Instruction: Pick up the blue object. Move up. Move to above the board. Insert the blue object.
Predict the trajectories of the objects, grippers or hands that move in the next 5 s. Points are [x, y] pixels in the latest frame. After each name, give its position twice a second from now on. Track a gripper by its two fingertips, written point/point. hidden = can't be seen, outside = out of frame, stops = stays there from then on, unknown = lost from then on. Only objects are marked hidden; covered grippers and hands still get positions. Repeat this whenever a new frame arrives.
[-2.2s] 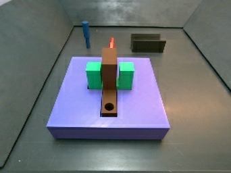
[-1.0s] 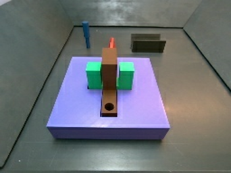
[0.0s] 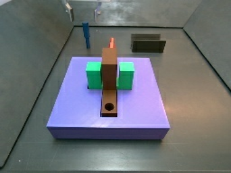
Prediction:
blue peg: [87, 35] [87, 35] [87, 35] [87, 35] [87, 35] [84, 35] [83, 35] [84, 33] [83, 22] [81, 8] hidden
gripper: [95, 22]/[73, 20] [95, 28]/[73, 26] [95, 31]/[73, 28] [94, 31]/[73, 29] [94, 31]/[73, 29] [88, 31]/[78, 30] [87, 31]/[78, 30] [89, 30]/[79, 29] [86, 18]/[76, 17] outside outside

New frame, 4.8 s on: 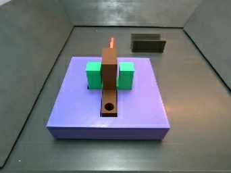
blue peg: hidden hidden hidden [100, 5] [110, 26] [121, 48] [121, 64] [116, 74] [112, 80] [108, 84] [106, 86]
gripper: outside outside outside outside outside [135, 40]/[108, 38] [133, 61]/[108, 58] [127, 71]/[105, 68] [122, 77]/[100, 73] [118, 83]/[96, 79] [116, 85]/[95, 81]

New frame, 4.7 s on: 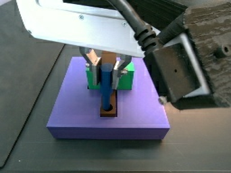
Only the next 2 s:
blue peg: [106, 86] [107, 86] [108, 86] [111, 88] [111, 93]
gripper: [117, 85]/[95, 80] [116, 85]/[95, 81] [119, 85]/[97, 80] [120, 85]/[99, 81] [121, 91]/[101, 87]

